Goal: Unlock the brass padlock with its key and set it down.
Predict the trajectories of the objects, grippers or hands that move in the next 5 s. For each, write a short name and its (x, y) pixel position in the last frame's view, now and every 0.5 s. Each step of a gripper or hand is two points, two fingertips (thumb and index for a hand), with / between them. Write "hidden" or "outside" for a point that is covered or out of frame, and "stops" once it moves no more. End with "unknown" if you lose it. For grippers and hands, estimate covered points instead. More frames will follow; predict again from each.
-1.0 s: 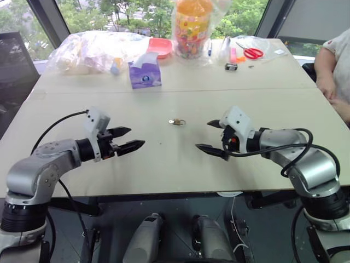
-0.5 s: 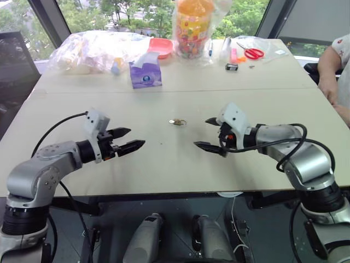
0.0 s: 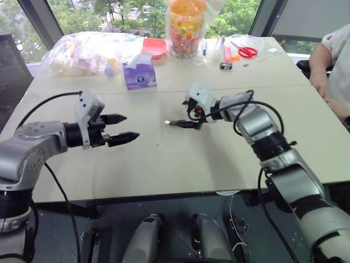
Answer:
brass padlock: (176, 123) (174, 122) (171, 120) (166, 113) (164, 99) (165, 98) (166, 98) (168, 104) (165, 105) stops
silver key: (168, 122) (166, 122) (164, 119) (159, 112) (154, 99) (154, 97) (156, 98) (158, 103) (154, 105) (153, 104) hidden
left gripper: (127, 118)/(140, 134) (123, 127)/(137, 142) (122, 128)/(136, 141) (127, 122)/(140, 133) (145, 97)/(153, 105) (153, 97)/(155, 100) (156, 96)/(158, 98) (159, 105)/(161, 109) (157, 108)/(160, 115) (161, 102)/(164, 107) (162, 101)/(165, 106)
right gripper: (182, 103)/(174, 123) (176, 112)/(168, 132) (172, 113)/(166, 128) (165, 109)/(164, 116) (163, 93)/(162, 104) (164, 91)/(163, 103) (166, 92)/(165, 104) (167, 98)/(167, 109) (163, 99)/(163, 111) (162, 99)/(162, 110) (161, 95)/(160, 113)
human hand on the left: (328, 94)/(324, 98) (325, 92)/(322, 97) (323, 91)/(320, 96) (320, 88)/(316, 94) (320, 88)/(316, 93) (322, 89)/(318, 95) (326, 93)/(323, 98) (327, 93)/(324, 99) (331, 93)/(327, 99) (334, 94)/(329, 100) (332, 99)/(330, 105)
human hand on the right: (325, 99)/(323, 101) (323, 97)/(321, 99) (321, 97)/(319, 99) (318, 95)/(315, 97) (317, 94)/(315, 96) (319, 96)/(317, 98) (324, 98)/(322, 100) (324, 100)/(323, 102) (325, 100)/(324, 103) (326, 101)/(325, 103) (330, 106)/(329, 108)

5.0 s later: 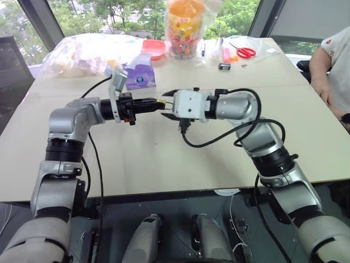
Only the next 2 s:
brass padlock: (164, 105) (164, 106) (162, 107) (164, 106) (190, 132)
left gripper: (162, 101)/(165, 106) (162, 101)/(164, 107) (160, 102)/(164, 107) (161, 99)/(164, 104) (192, 127)/(192, 129)
right gripper: (161, 95)/(160, 113) (179, 76)/(167, 103) (181, 79)/(167, 106) (184, 91)/(172, 116) (213, 113)/(201, 138)

